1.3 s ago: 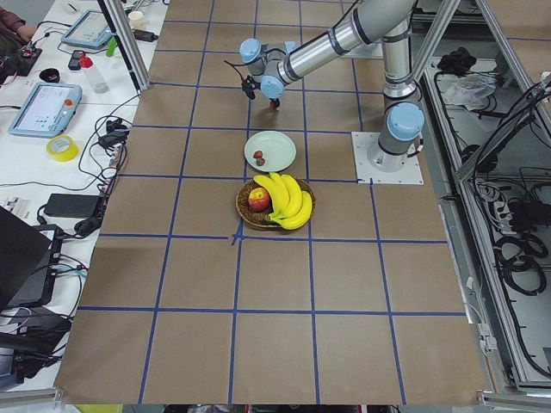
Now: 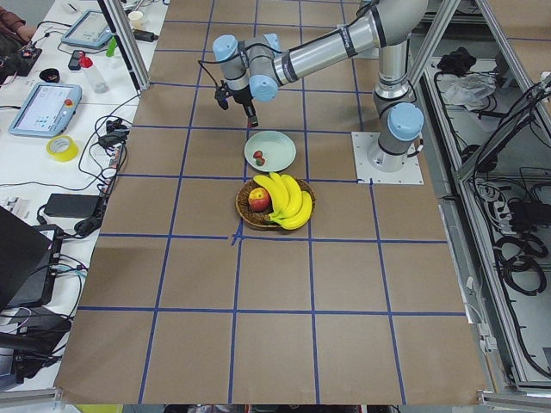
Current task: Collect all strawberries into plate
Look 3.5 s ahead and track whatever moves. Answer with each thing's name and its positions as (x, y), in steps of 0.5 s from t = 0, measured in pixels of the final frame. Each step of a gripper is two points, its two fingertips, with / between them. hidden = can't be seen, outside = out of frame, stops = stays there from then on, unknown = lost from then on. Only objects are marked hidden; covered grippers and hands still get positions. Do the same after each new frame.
red strawberry: (252, 124) (256, 138) (254, 148) stops
robot's left gripper: (256, 127)/(254, 122) (267, 142)/(265, 136) (258, 139)/(252, 125) (240, 113)/(234, 96) (243, 87)/(242, 70) (250, 83)/(249, 67) (251, 76)/(251, 59) (252, 70)/(253, 53)

